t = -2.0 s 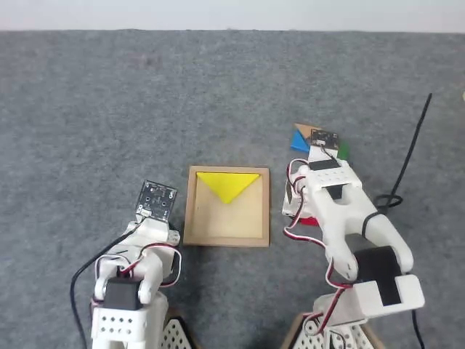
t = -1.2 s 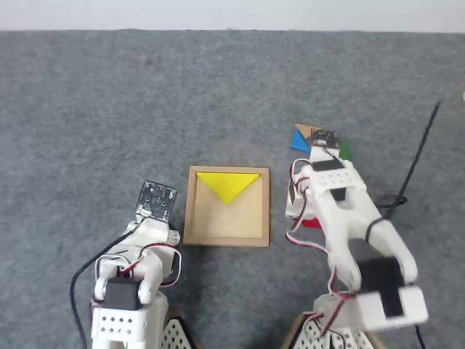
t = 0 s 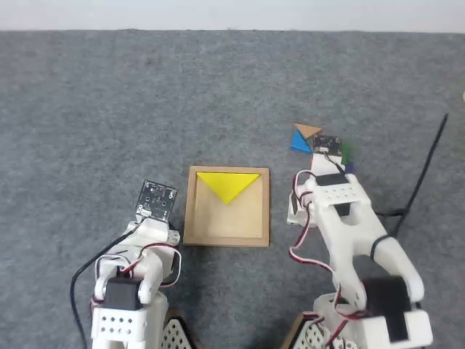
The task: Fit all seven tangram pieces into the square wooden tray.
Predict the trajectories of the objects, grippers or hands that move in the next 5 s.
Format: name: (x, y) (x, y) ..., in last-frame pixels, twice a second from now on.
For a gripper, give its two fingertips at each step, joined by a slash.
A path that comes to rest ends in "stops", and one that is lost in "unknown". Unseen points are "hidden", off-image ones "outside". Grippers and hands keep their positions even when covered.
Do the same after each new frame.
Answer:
right gripper: (299, 207)/(329, 209) (301, 200)/(331, 201) (299, 212)/(328, 212) (299, 209)/(329, 209) (300, 206)/(330, 206) (305, 204)/(334, 204) (307, 203)/(336, 203) (308, 204)/(336, 203) (308, 206)/(337, 205) (310, 205)/(337, 203) (311, 202)/(338, 201)

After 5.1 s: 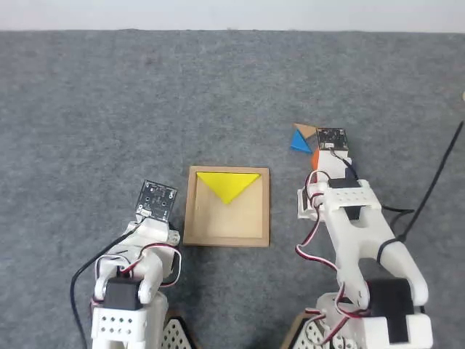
red large triangle: (323, 204) (325, 214) (329, 219) (333, 221) (334, 221) (337, 220) (340, 214) (342, 201) stops
right gripper: (312, 201)/(338, 201) (314, 213)/(337, 201) (321, 222)/(337, 205) (327, 230)/(338, 208) (326, 229)/(340, 208) (328, 229)/(344, 209) (332, 222)/(348, 202) (334, 209)/(349, 189) (338, 210)/(351, 189) (338, 212)/(352, 191) (335, 208)/(350, 188)

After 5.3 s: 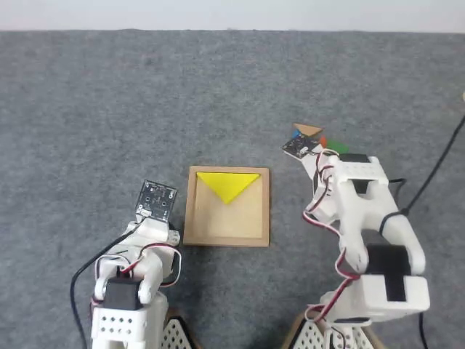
red large triangle: (342, 198) (318, 199) (263, 195) (226, 204) (220, 205) (214, 207) (207, 213) (206, 212) (206, 212) (205, 205) (205, 203)
left gripper: (154, 245)/(160, 246) (154, 245)/(160, 246) (102, 251)/(108, 249) stops
right gripper: (333, 206)/(349, 187) (311, 208)/(325, 188) (259, 207)/(266, 182) (232, 215)/(221, 193) (229, 214)/(214, 193) (225, 212)/(206, 193) (225, 209)/(205, 185) (233, 198)/(243, 172) (221, 217)/(230, 203) (214, 209)/(222, 201) (226, 192)/(234, 186)

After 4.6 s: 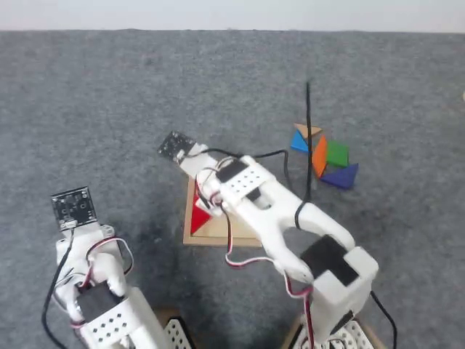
orange parallelogram: (320, 156) (320, 156) (320, 156) (320, 156) hidden (319, 158) (317, 158) (315, 156) (314, 159) (309, 165) (304, 171)
right gripper: (214, 206)/(221, 198) (230, 189)/(237, 182) (302, 174)/(313, 169) (329, 173)/(347, 167) (313, 154)/(338, 151) (304, 151)/(332, 152) (302, 148)/(333, 149) (305, 147)/(334, 148) (300, 172)/(324, 167) (296, 172)/(318, 167) (293, 173)/(312, 168)

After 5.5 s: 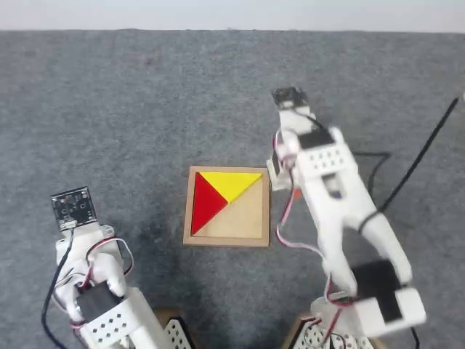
orange parallelogram: (299, 177) (284, 179) (248, 208) (246, 208) (245, 209) (243, 209) (242, 210) (241, 210) (240, 210) hidden (233, 215)
right gripper: (289, 174)/(307, 169) (280, 188)/(296, 184) (246, 199)/(261, 205) (248, 197)/(266, 197) (250, 195)/(271, 189) (250, 195)/(273, 185) (243, 201)/(263, 192) (237, 207)/(253, 200) (236, 202)/(247, 203) (229, 209)/(239, 210) (235, 201)/(245, 203)

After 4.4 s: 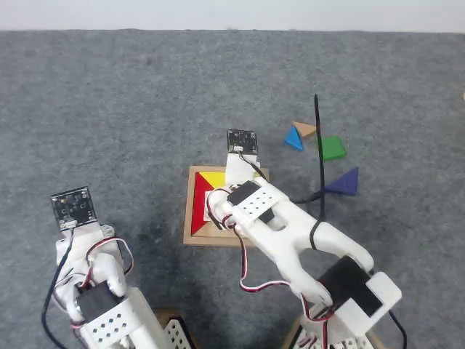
red large triangle: (206, 203) (206, 203) (206, 203) (204, 203) (204, 204) (204, 204) (195, 202) (189, 203) (185, 203) stops
orange parallelogram: hidden (233, 215) (236, 215) (237, 209) (240, 204) (240, 204) (238, 213) (232, 218) (228, 219) stops
square wooden tray: (227, 206) (227, 206) (227, 206) (227, 206) (227, 206) (227, 206) (218, 205) (212, 206) (207, 206) stops
yellow large triangle: (230, 183) (230, 183) (230, 183) (227, 183) (227, 183) (227, 183) (218, 181) (213, 183) (209, 183) stops
right gripper: (227, 210)/(238, 211) (233, 203)/(244, 204) (230, 210)/(240, 211) (231, 209)/(241, 210) (257, 192)/(267, 193) (238, 193)/(248, 195) (238, 198)/(247, 200) (235, 199)/(245, 201) (223, 201)/(233, 203) (219, 206)/(229, 207) (218, 210)/(227, 212)

